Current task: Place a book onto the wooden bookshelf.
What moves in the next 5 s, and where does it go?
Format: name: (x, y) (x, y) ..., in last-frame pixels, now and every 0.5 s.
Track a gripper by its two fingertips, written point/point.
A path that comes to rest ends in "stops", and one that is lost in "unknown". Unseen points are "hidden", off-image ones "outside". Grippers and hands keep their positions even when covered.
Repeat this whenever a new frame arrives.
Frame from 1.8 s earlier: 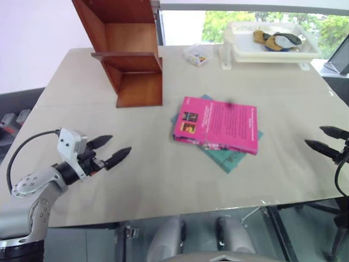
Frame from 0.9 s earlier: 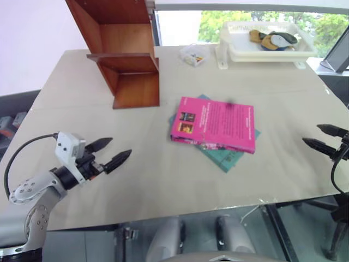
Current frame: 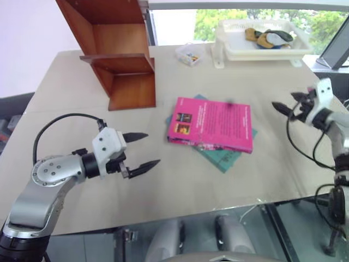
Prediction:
pink book: (212, 124) (209, 126) (206, 129) (203, 130) (202, 130) (202, 131) (200, 133) (197, 136) (198, 137) (199, 138) (200, 138)
teal book: (210, 129) (208, 132) (206, 134) (203, 136) (203, 136) (203, 136) (204, 136) (204, 136) (206, 136) (208, 137) (210, 137)
left gripper: (148, 135)/(161, 159) (147, 135)/(159, 160) (146, 135)/(158, 160) (145, 135)/(156, 160) (145, 134)/(157, 159) (144, 133)/(156, 158) (144, 130)/(156, 155) (147, 131)/(157, 150) (151, 144)/(156, 147) (154, 157)/(155, 143) (164, 155)/(161, 135)
right gripper: (272, 103)/(290, 93) (264, 115)/(280, 105) (257, 126)/(270, 116) (258, 126)/(273, 116) (248, 110)/(265, 101) (242, 112)/(254, 103) (241, 125)/(250, 113) (245, 131)/(256, 119) (260, 132)/(270, 121) (275, 134)/(285, 124) (288, 138)/(295, 128)

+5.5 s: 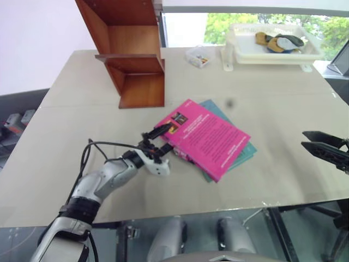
pink book: (203, 138) (202, 138) (202, 138) (201, 138) (201, 138) (201, 137) (198, 136) (196, 135) (209, 91) (235, 36) (209, 16)
left gripper: (178, 142)/(172, 124) (168, 149)/(160, 131) (155, 152)/(154, 141) (155, 143)/(166, 141) (169, 139)/(177, 131) (174, 137)/(180, 131) (171, 136)/(176, 130) (169, 136)/(173, 129) (179, 90)/(187, 85) (204, 32)/(217, 33) (197, 16)/(200, 31)
right gripper: (300, 143)/(302, 133) (300, 141)/(302, 131) (300, 140)/(303, 130) (300, 141)/(303, 130) (300, 141)/(304, 131) (303, 145)/(304, 132) (302, 153)/(302, 135) (301, 162)/(301, 138) (300, 160)/(300, 136) (300, 153)/(301, 130) (316, 122)/(315, 103)

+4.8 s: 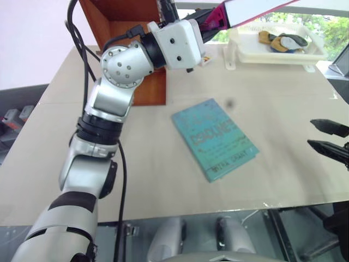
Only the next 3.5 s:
pink book: (236, 4) (180, 30) (164, 41) (140, 39) (124, 41) (124, 42) (126, 43) (127, 45)
teal book: (214, 138) (211, 137) (209, 136) (206, 136) stops
left gripper: (217, 10)/(225, 23) (174, 24)/(173, 40) (160, 34)/(158, 50) (141, 31)/(139, 47) (130, 34)/(127, 51) (123, 31)/(124, 60) (118, 23)/(122, 61) (113, 8)/(117, 49)
right gripper: (307, 141)/(310, 121) (322, 101)/(318, 83) (310, 85)/(305, 71) (303, 81)/(300, 69) (295, 79)/(293, 67) (297, 76)/(294, 65) (298, 75)/(295, 62) (299, 75)/(296, 62)

